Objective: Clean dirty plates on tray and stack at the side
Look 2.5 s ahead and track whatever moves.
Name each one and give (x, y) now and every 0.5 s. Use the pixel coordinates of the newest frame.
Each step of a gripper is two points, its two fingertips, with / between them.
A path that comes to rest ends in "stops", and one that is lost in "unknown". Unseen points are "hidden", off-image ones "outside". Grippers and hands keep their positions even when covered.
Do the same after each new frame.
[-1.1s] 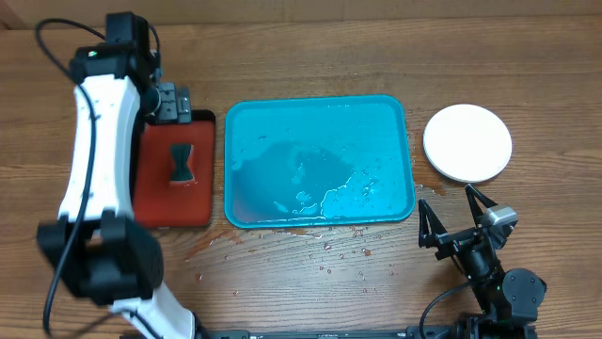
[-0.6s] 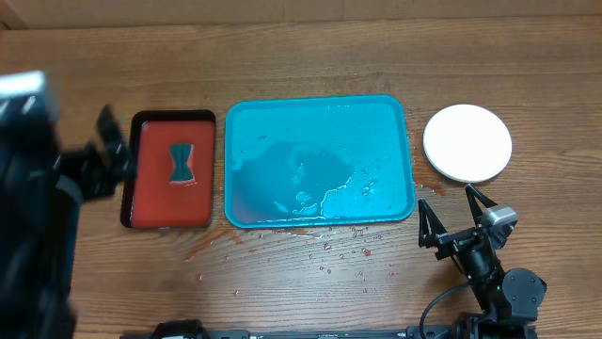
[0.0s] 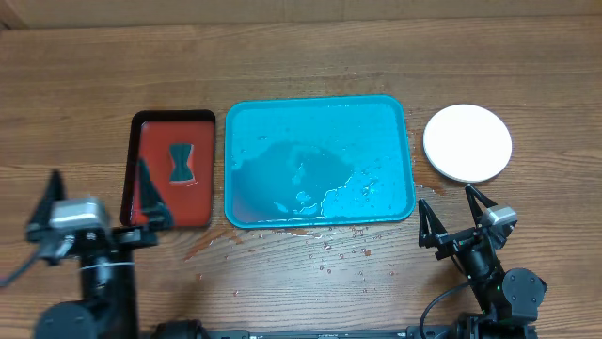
robot's left gripper: (67, 169)/(145, 158) (153, 183)/(210, 189) (168, 194)/(219, 203) stops

